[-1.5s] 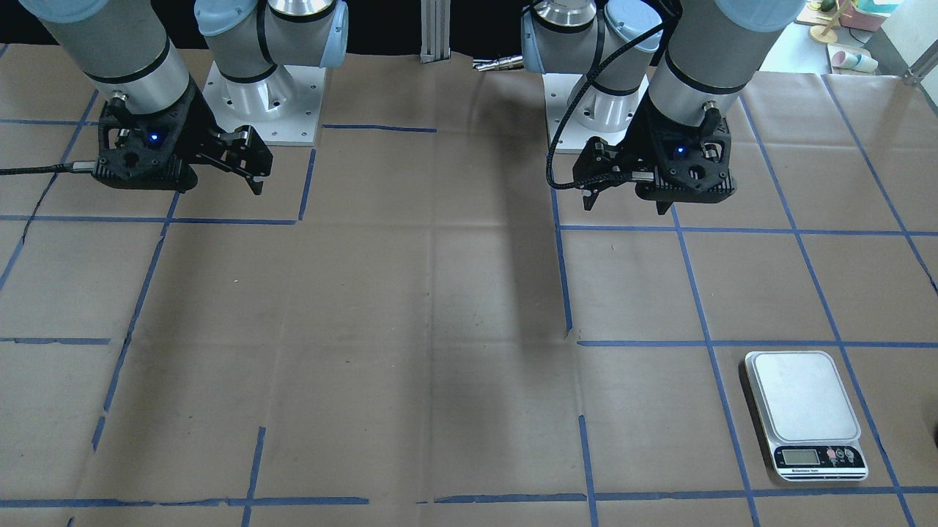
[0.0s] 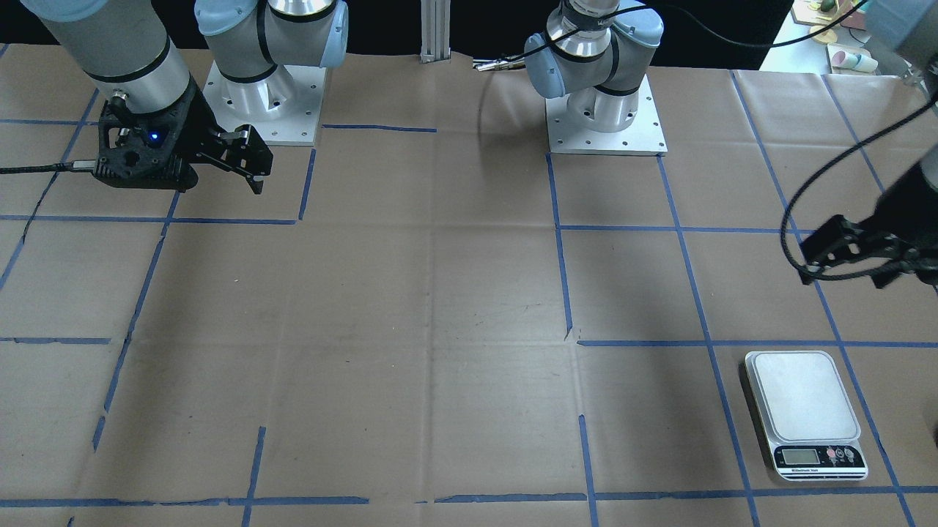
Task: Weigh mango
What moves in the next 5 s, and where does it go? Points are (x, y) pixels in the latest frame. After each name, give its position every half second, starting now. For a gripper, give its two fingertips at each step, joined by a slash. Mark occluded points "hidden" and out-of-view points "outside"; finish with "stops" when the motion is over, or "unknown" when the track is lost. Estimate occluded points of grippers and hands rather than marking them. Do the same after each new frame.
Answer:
red-yellow mango: hidden hidden hidden hidden hidden hidden hidden (936, 391) (888, 388) (822, 385) (823, 386)
robot's left gripper: (870, 283)/(803, 280) outside outside outside outside outside/(937, 448) outside outside (877, 387)/(843, 385) (829, 390)/(795, 390) (880, 388)/(825, 392)

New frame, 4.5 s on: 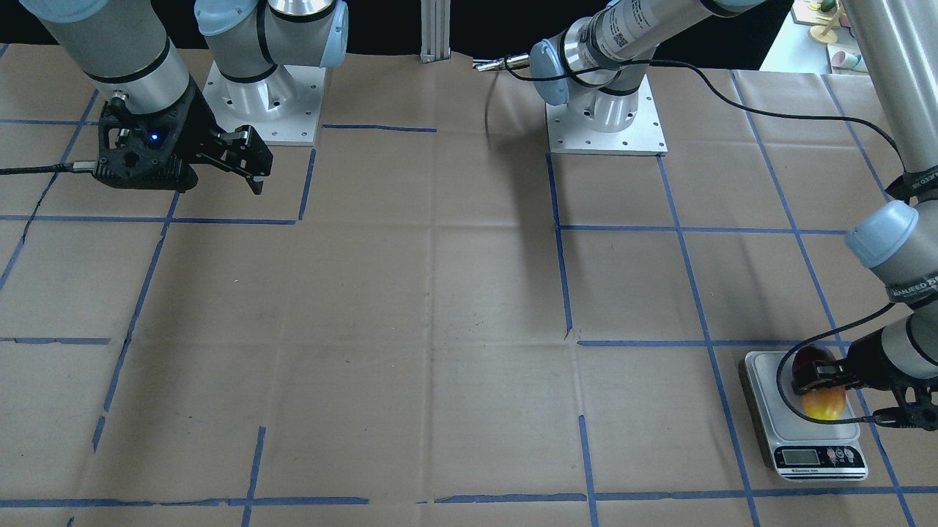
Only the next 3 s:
robot's left gripper: (829, 390)/(795, 390) (881, 388)/(826, 392) (880, 340)/(819, 350) (777, 264)/(714, 278) (683, 250)/(616, 257) (669, 237)/(603, 241) (663, 233)/(596, 236)

